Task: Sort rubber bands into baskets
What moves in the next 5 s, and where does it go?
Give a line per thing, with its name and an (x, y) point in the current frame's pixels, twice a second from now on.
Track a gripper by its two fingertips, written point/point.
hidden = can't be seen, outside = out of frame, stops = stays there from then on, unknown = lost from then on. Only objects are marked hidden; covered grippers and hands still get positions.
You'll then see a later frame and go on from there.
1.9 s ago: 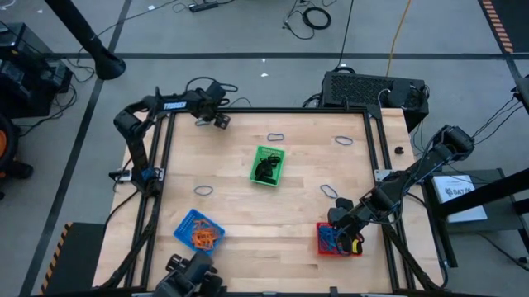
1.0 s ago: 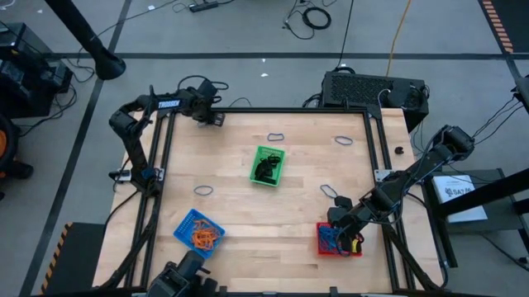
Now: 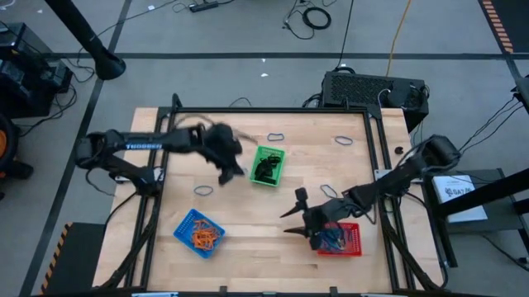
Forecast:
blue rubber band: (244, 171) (255, 218) (264, 222) (266, 218) (266, 212) (277, 215) (305, 231) (324, 240) (330, 241) hidden hidden
blue basket with orange bands: (199, 233) (199, 233) (199, 233) (199, 233) (199, 233) (199, 233) (199, 233) (199, 233) (197, 236) (195, 241) (194, 243)
robot's left gripper: (243, 172)/(243, 172) (255, 222)/(255, 222) (264, 225)/(264, 225) (267, 222)/(267, 222) (269, 212)/(269, 213) (266, 202)/(264, 211) (246, 199)/(246, 208) (211, 194)/(211, 203) (193, 204)/(195, 212) (178, 214)/(180, 223) (173, 218)/(176, 227)
robot's right gripper: (285, 230)/(281, 217) (269, 220)/(267, 207) (266, 219)/(264, 206) (267, 220)/(265, 210) (266, 214)/(266, 213) (271, 206)/(271, 206) (302, 217)/(302, 217) (332, 251)/(332, 251) (339, 249)/(339, 249) stops

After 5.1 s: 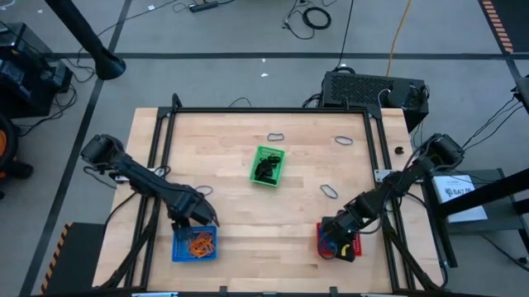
blue rubber band: (203, 191) (203, 191) (203, 191) hidden hidden hidden (204, 191) (242, 199) (259, 205) stops
robot's left gripper: (174, 217)/(177, 226) (184, 205)/(185, 214) (193, 187)/(196, 196) (207, 177)/(211, 186) (200, 179)/(203, 187) (201, 179)/(203, 187) (209, 178)/(209, 179) (252, 187)/(252, 187) (262, 201)/(262, 201) stops
robot's right gripper: (338, 249)/(339, 248) (338, 252)/(339, 246) (331, 237)/(332, 230) (317, 208)/(318, 200) (317, 214)/(318, 205) (316, 214)/(317, 206) (310, 211)/(311, 203) (278, 206)/(280, 197) (265, 199)/(266, 190) (267, 206)/(267, 197) (262, 209)/(262, 201)

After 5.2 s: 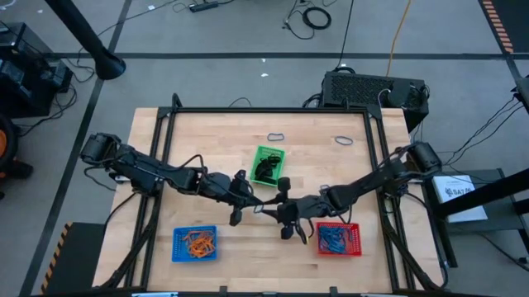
blue rubber band: (259, 209) (260, 212) hidden hidden hidden (330, 238) stops
robot's left gripper: (262, 203)/(262, 203) (259, 202)/(259, 207) (246, 198)/(246, 204) (245, 195)/(246, 201) (246, 195)/(246, 201) (248, 193)/(248, 199) (251, 194)/(251, 200) (249, 198)/(248, 205) stops
robot's right gripper: (261, 209)/(260, 203) (260, 208)/(260, 208) (309, 234)/(309, 234) (332, 240)/(332, 240) (335, 236)/(336, 231) (323, 204)/(324, 200) (317, 178)/(318, 174) (325, 188)/(327, 185) (322, 188)/(323, 188) (310, 194)/(310, 194) (322, 194)/(324, 189)

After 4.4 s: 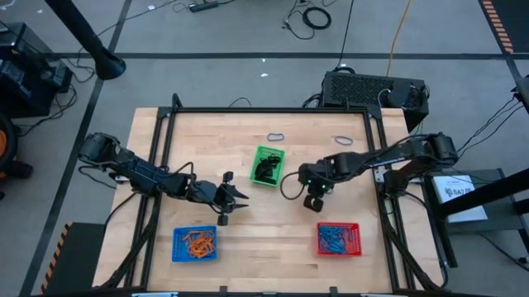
blue rubber band: (328, 190) hidden hidden hidden hidden hidden hidden hidden (335, 238) stops
robot's left gripper: (249, 199)/(248, 206) (249, 201)/(248, 208) (249, 202)/(248, 209) (249, 201)/(248, 208) (248, 203)/(248, 210) (248, 205)/(247, 212) (243, 196)/(243, 203) (240, 178)/(242, 185) (242, 167)/(244, 173) (250, 165)/(252, 171) (250, 165)/(252, 171)
robot's right gripper: (309, 192)/(309, 192) (322, 193)/(324, 189) (326, 195)/(329, 187) (326, 187)/(326, 187) (322, 229)/(322, 229) (335, 245)/(335, 244) (344, 237)/(344, 234) (337, 225)/(337, 220) (327, 175)/(327, 170) (339, 147)/(341, 143) (337, 143)/(341, 136)

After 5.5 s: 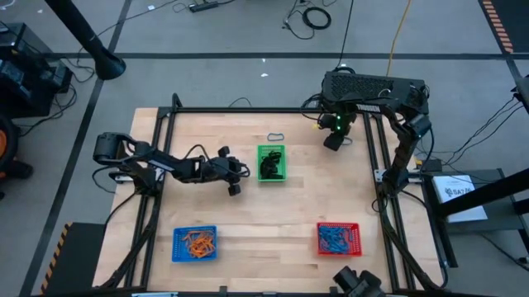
blue rubber band: (344, 140) (340, 143) hidden hidden hidden (332, 237) stops
robot's left gripper: (247, 166)/(248, 172) (245, 162)/(247, 168) (246, 140)/(248, 146) (256, 131)/(258, 136) (257, 130)/(259, 136) (257, 133)/(259, 138) (257, 138)/(259, 143) (252, 152)/(253, 158) (236, 152)/(238, 157) (226, 148)/(229, 153) (228, 140)/(231, 146)
robot's right gripper: (337, 144)/(339, 140) (335, 146)/(335, 146) (321, 171)/(321, 171) (326, 212)/(326, 212) (335, 240)/(335, 240) (332, 239)/(332, 239) (333, 229)/(333, 227) (309, 202)/(308, 196) (291, 130)/(292, 126) (278, 127)/(279, 124) (272, 133)/(274, 130)

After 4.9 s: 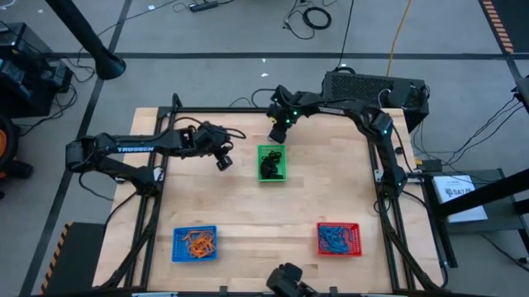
blue rubber band: (275, 137) (275, 137) (277, 137) (283, 126) hidden hidden (335, 234) (333, 236) stops
robot's left gripper: (228, 142)/(231, 147) (228, 137)/(231, 143) (224, 142)/(226, 148) (224, 142)/(227, 148) (233, 151)/(235, 157) (246, 179)/(246, 185) (245, 201)/(244, 208) (244, 200)/(243, 206) (244, 197)/(243, 204) (236, 169)/(237, 176) (214, 159)/(215, 167)
robot's right gripper: (273, 132)/(274, 130) (275, 141)/(277, 139) (280, 141)/(280, 141) (280, 127)/(280, 127) (301, 155)/(301, 155) (332, 227)/(332, 227) (336, 236)/(336, 236) (336, 237)/(336, 237) (340, 245)/(340, 240) (304, 205)/(303, 200) (315, 176)/(315, 171)

